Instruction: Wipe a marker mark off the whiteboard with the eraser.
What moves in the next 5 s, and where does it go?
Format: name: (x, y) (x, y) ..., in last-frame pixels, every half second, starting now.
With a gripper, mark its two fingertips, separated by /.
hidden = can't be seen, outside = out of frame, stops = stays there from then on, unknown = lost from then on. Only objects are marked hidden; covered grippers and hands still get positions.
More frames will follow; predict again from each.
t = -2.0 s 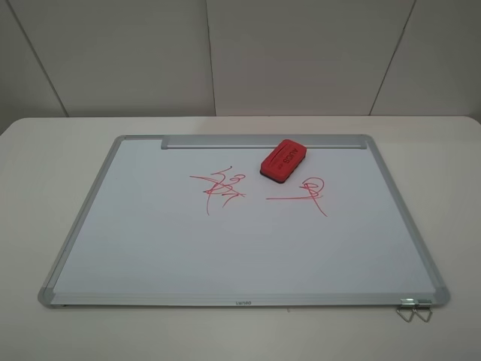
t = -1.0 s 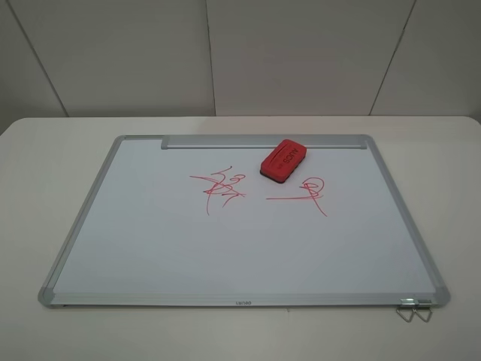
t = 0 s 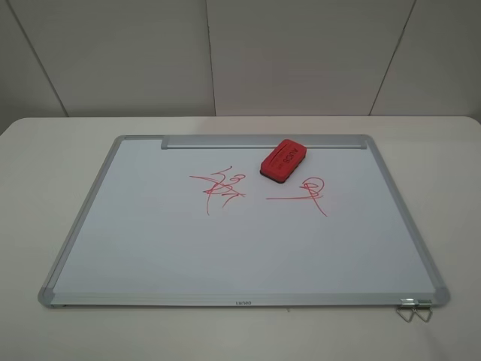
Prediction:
red whiteboard eraser: (283, 160) (283, 160) (283, 160) (283, 160) (283, 160) (283, 160) (283, 160) (276, 161) (259, 162) (239, 170) (212, 201)
black robot gripper: outside (346, 121)/(412, 116) (271, 121)/(328, 123) (266, 130)/(319, 134) (261, 141)/(310, 150) (260, 150)/(305, 162) (265, 155)/(303, 167) (260, 161)/(291, 166) (242, 168)/(273, 162) (222, 181)/(253, 164) (196, 214)/(223, 193)

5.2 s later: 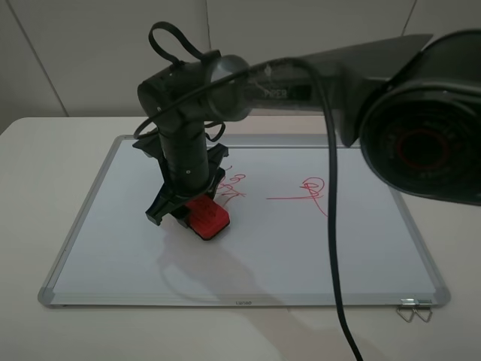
red whiteboard eraser: (201, 214) (206, 213) (228, 190) (246, 176) (216, 189) (186, 202) (204, 186) (227, 170) (246, 166) (226, 176) (215, 173)
black robot gripper: (186, 227)/(211, 204) (191, 226)/(216, 203) (213, 201)/(240, 183) (231, 185)/(258, 171) (201, 198)/(228, 182) (171, 212)/(197, 193) (189, 194)/(216, 178) (212, 178)/(240, 164) (231, 174)/(259, 161) (211, 185)/(239, 170) (199, 183)/(228, 167)

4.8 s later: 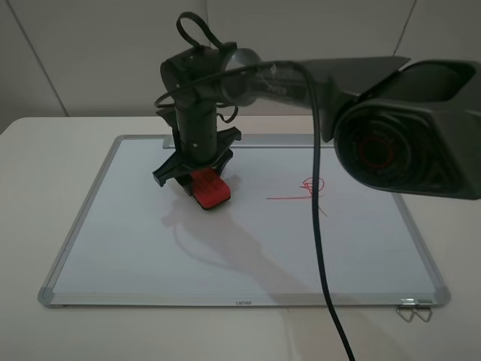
red whiteboard eraser: (206, 186) (228, 153) (276, 141) (362, 162) (380, 214) (387, 235) (382, 241) stops
black robot gripper: (190, 196)/(218, 179) (212, 163)/(242, 148) (258, 151)/(292, 140) (341, 168)/(380, 163) (358, 218)/(399, 215) (363, 238)/(406, 235) (355, 228)/(414, 225) (424, 183)/(478, 178) outside outside outside

